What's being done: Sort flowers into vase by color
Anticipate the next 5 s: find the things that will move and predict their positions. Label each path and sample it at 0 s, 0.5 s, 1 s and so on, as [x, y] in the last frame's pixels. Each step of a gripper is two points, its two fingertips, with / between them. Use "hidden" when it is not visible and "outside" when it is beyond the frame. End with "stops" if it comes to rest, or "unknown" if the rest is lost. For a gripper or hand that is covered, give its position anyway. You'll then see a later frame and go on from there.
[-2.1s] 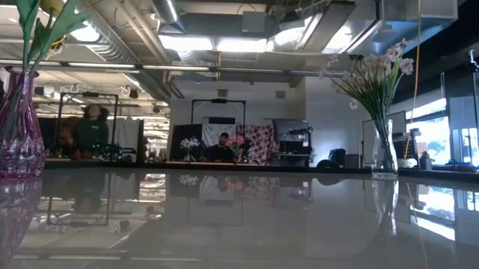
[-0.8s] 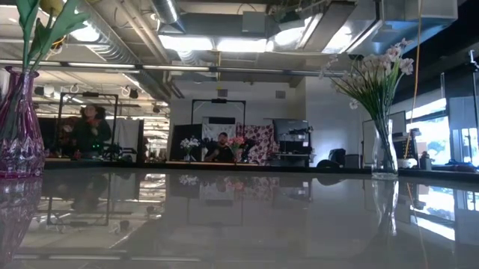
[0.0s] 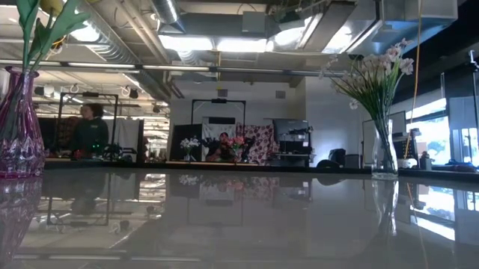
red rose: hidden hidden hidden hidden hidden hidden hidden hidden [287, 173] [268, 173] [253, 173]
robot's right gripper: outside outside outside outside outside outside outside outside outside [289, 109]/[272, 109] [270, 172]/[250, 165]

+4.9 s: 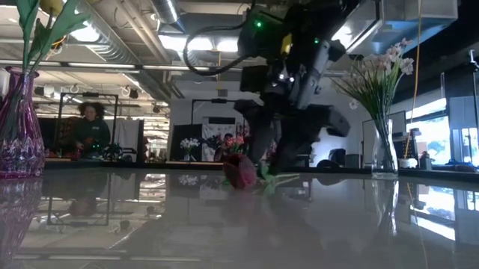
robot's right gripper: [271, 170]/[251, 163] [264, 185]/[253, 181] outside outside stops

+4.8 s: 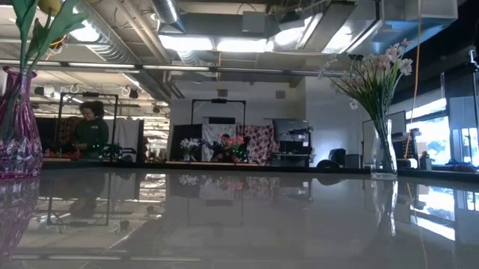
purple glass vase: [17, 127] [17, 127] [17, 127] [17, 127] [17, 127] [17, 127] [17, 127] [17, 127] [17, 127] [12, 127] [7, 127]
yellow flowers with green leaves: [37, 43] [37, 43] [37, 43] [37, 43] [37, 43] [37, 43] [37, 43] [37, 43] [40, 42] [30, 34] [19, 28]
robot's left gripper: outside outside outside outside outside outside outside [115, 18]/[121, 11] [92, 71]/[103, 66] [86, 85]/[97, 81] [97, 84]/[108, 81]

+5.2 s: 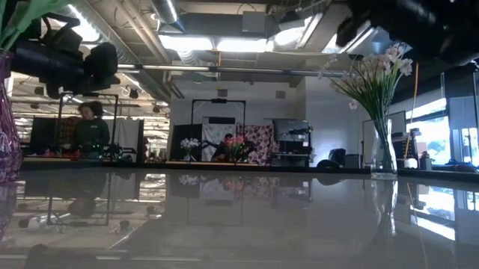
robot's left gripper: [112, 82]/[121, 78] [137, 77]/[141, 69] [143, 73]/[144, 64] [133, 66]/[128, 56] [129, 60]/[121, 51] stops
robot's right gripper: outside [321, 8]/[321, 8] [339, 46]/[339, 46] [358, 34]/[358, 34] [364, 86]/[364, 86] stops

